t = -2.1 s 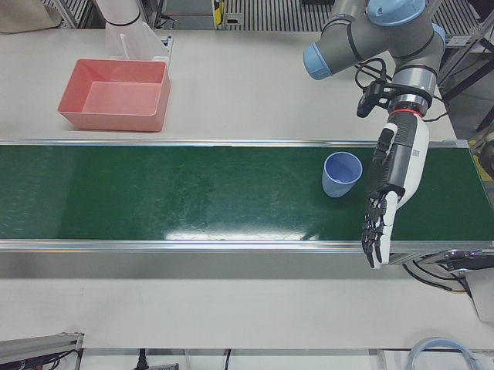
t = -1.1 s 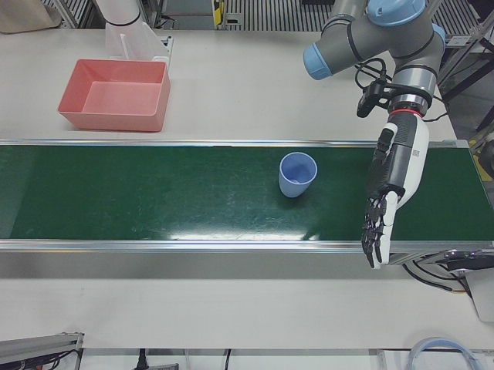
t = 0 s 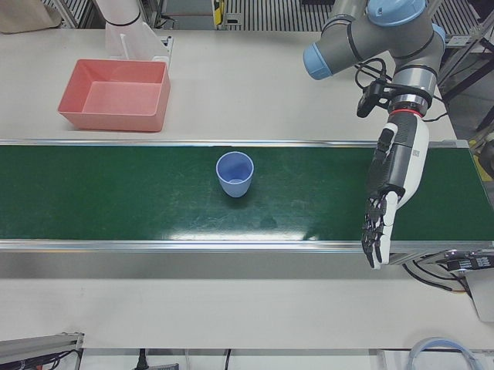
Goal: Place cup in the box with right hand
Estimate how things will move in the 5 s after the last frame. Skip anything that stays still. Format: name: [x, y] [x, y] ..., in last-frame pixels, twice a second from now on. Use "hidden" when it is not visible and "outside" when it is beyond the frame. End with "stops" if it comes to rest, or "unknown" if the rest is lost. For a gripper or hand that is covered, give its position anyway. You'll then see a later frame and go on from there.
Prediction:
blue plastic cup: [235, 174] [207, 174] [180, 174] [153, 173] [126, 173] [99, 173] [73, 173] [47, 173] [21, 173] hidden hidden

